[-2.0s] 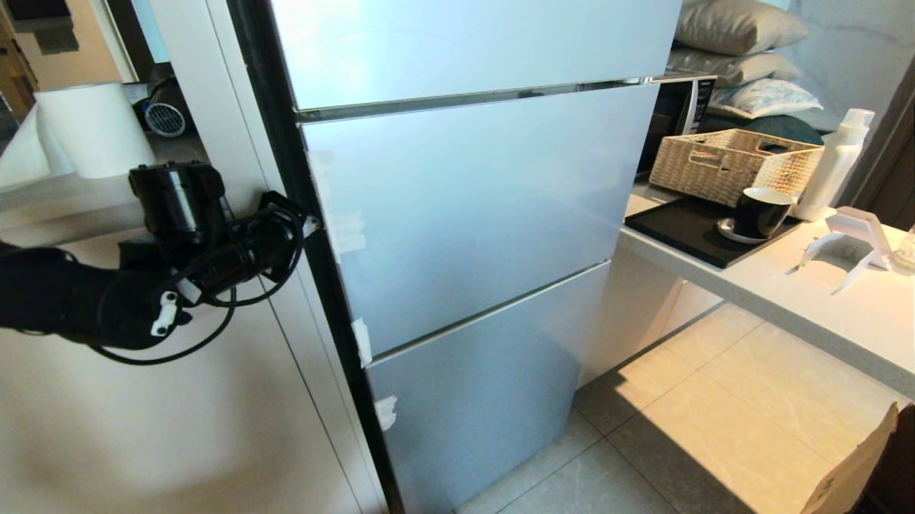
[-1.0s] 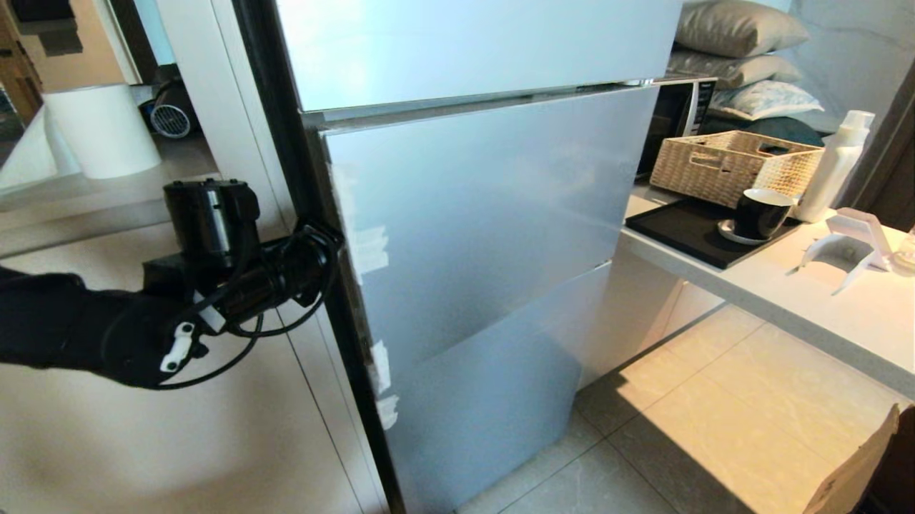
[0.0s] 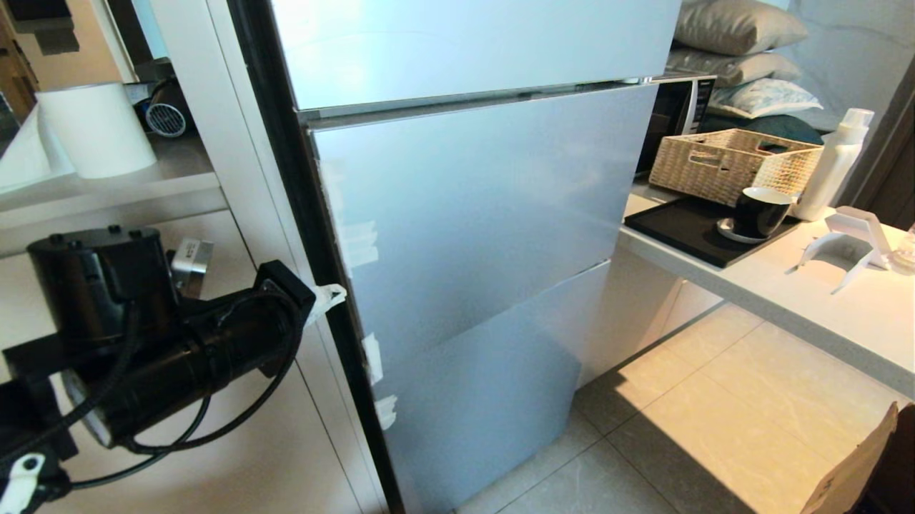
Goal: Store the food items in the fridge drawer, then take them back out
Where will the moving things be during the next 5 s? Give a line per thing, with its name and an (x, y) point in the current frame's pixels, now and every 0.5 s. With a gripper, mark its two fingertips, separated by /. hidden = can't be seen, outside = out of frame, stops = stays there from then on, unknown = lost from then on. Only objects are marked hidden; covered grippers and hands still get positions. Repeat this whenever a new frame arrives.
silver middle fridge door: (485, 214) (482, 208) (482, 208) (482, 208) (482, 208) (483, 210) (487, 215) (491, 220) (498, 228) (509, 238) (536, 256)
robot's left gripper: (326, 284)/(328, 282) (271, 231)/(272, 229) (286, 211)/(287, 209) (303, 212)/(304, 210) (325, 216)/(326, 214) (333, 226)/(334, 224) (340, 234)/(341, 232) (354, 246)/(356, 244) (369, 266)/(370, 264) (387, 279)/(389, 277) (411, 294)/(413, 292)

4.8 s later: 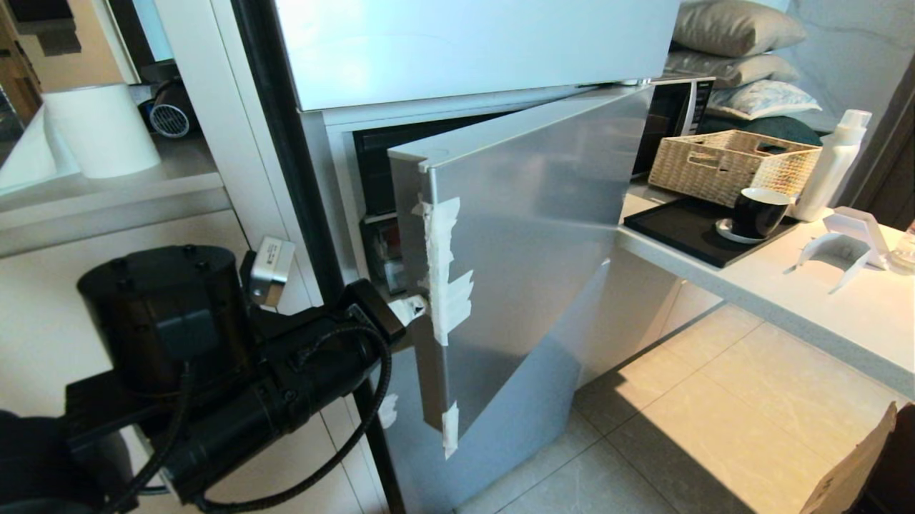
silver middle fridge door: (520, 247) (561, 270) (672, 274) (756, 270) (770, 256) (772, 244) (772, 238) (776, 236) (797, 239) (865, 264) (901, 319)
clear plastic fridge drawer: (469, 233) (469, 233) (469, 233) (469, 233) (469, 233) (469, 233) (469, 233) (474, 232) (505, 233) (640, 244) (748, 262)
red apple: (399, 237) (399, 237) (399, 237) (399, 237) (399, 237) (399, 237) (399, 237) (404, 237) (432, 235) (547, 235) (633, 243)
orange bell pepper: hidden hidden hidden (506, 223) (506, 223) (506, 223) (506, 223) (511, 223) (540, 225) (667, 241) (771, 262)
robot's left gripper: (403, 288)/(405, 286) (424, 307)/(426, 305) (387, 309)/(389, 308) (142, 291)/(145, 290) (3, 459)/(8, 458) outside outside stops

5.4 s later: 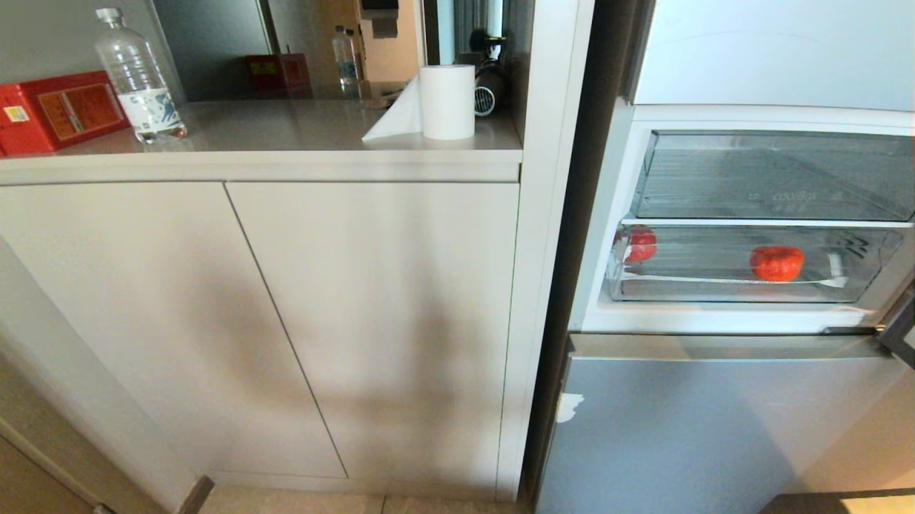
robot's right gripper: outside outside outside outside outside outside (886, 350)/(888, 350) (867, 230)/(869, 230) (797, 331)/(799, 331) (726, 322)/(727, 322) (670, 288)/(705, 287)

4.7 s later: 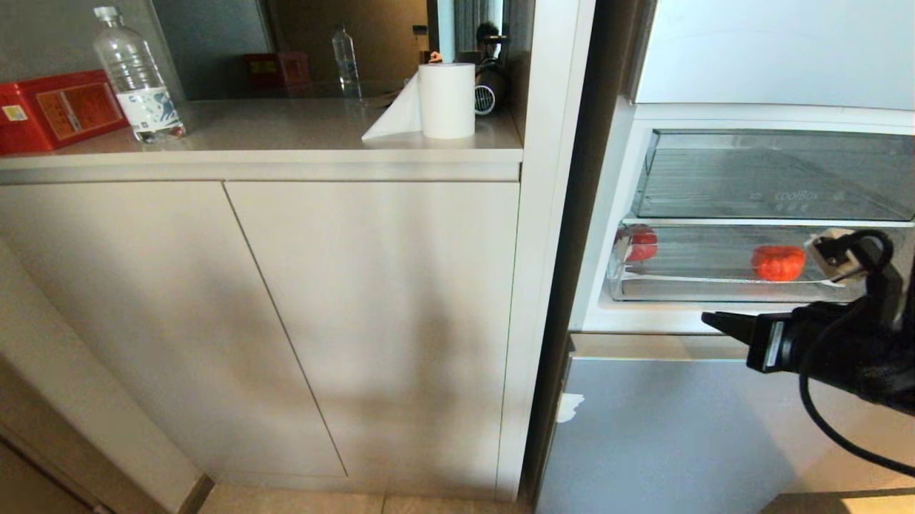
clear plastic fridge drawer: (755, 263) (755, 263) (755, 263) (755, 263) (755, 263) (755, 263) (755, 263) (755, 263) (755, 263) (759, 266) (768, 276)
red apple: (639, 244) (639, 244) (639, 244) (639, 244) (639, 244) (639, 244) (639, 244) (639, 244) (639, 244) (641, 247) (650, 261)
orange bell pepper: (778, 263) (778, 263) (778, 263) (778, 263) (778, 263) (778, 263) (778, 263) (778, 263) (778, 263) (786, 268) (808, 285)
robot's right gripper: (700, 311)/(711, 311) (652, 288)/(695, 287) (629, 274)/(684, 273) (615, 265)/(673, 267) (615, 254)/(673, 257) (611, 248)/(669, 250) (608, 246)/(666, 248) (607, 244)/(661, 245) (617, 244)/(624, 244) (616, 243)/(618, 243) (638, 271)/(640, 270)

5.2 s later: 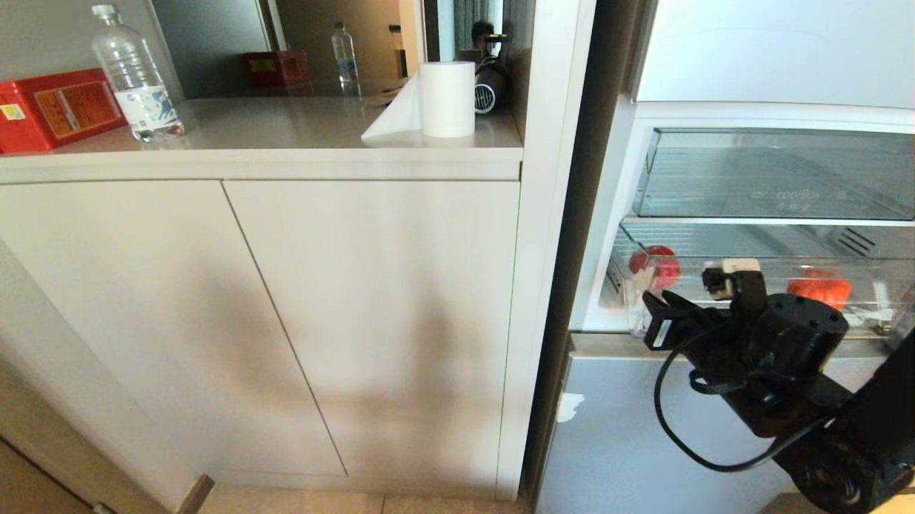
clear plastic fridge drawer: (772, 281) (772, 281) (772, 281) (772, 281) (772, 281) (778, 291) (785, 301) (788, 304) (798, 324) stops
red apple: (655, 268) (655, 268) (655, 268) (655, 268) (655, 268) (665, 281) (676, 296) (679, 300) (699, 331) stops
orange bell pepper: (819, 294) hidden hidden (819, 294) (819, 294) (838, 310) (861, 327) (866, 332) (898, 363) stops
robot's right gripper: (642, 290)/(659, 289) (674, 275)/(729, 272) (710, 207)/(785, 211) (678, 220)/(749, 222) (669, 230)/(738, 231) (660, 254)/(726, 251) (693, 279)/(765, 280) (705, 290)/(779, 292) (741, 315)/(824, 318) (706, 303)/(780, 304) (679, 319)/(748, 318)

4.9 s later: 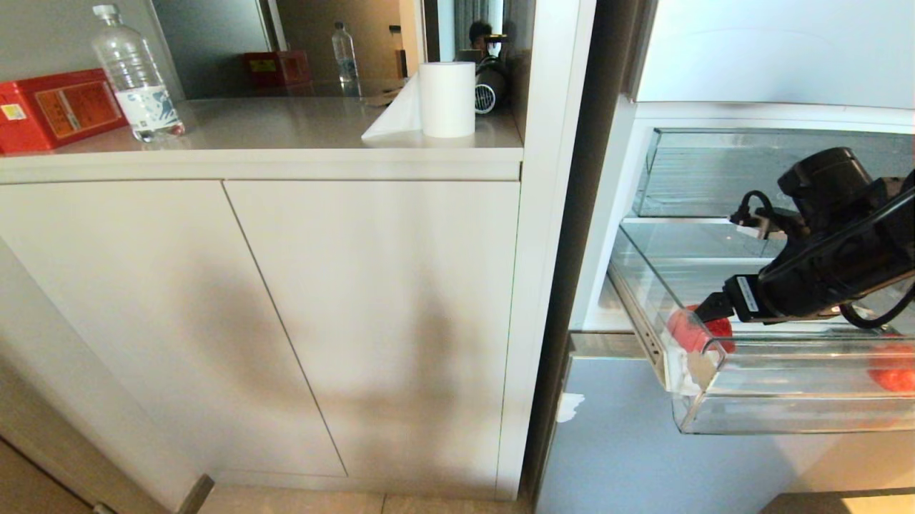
silver middle fridge door: (904, 327) (904, 327) (904, 327) (904, 327) (904, 327) (904, 327) (904, 327) (904, 327) (904, 327) (879, 278) (827, 243)
clear plastic fridge drawer: (799, 327) (799, 327) (799, 327) (799, 327) (799, 327) (799, 327) (799, 327) (799, 327) (799, 327) (733, 308) (616, 286)
red apple: (701, 333) (706, 334) (712, 333) (719, 325) (751, 287) hidden hidden (866, 511) (870, 512) (896, 511) (907, 511)
orange bell pepper: (902, 367) (902, 367) (902, 367) (902, 367) (902, 367) (901, 367) (900, 367) (899, 367) (899, 367) (821, 336) (696, 297)
robot's right gripper: (683, 315)/(753, 314) (673, 326)/(740, 325) (674, 331)/(727, 330) (688, 319)/(731, 319) (742, 261)/(792, 261) outside outside outside outside stops

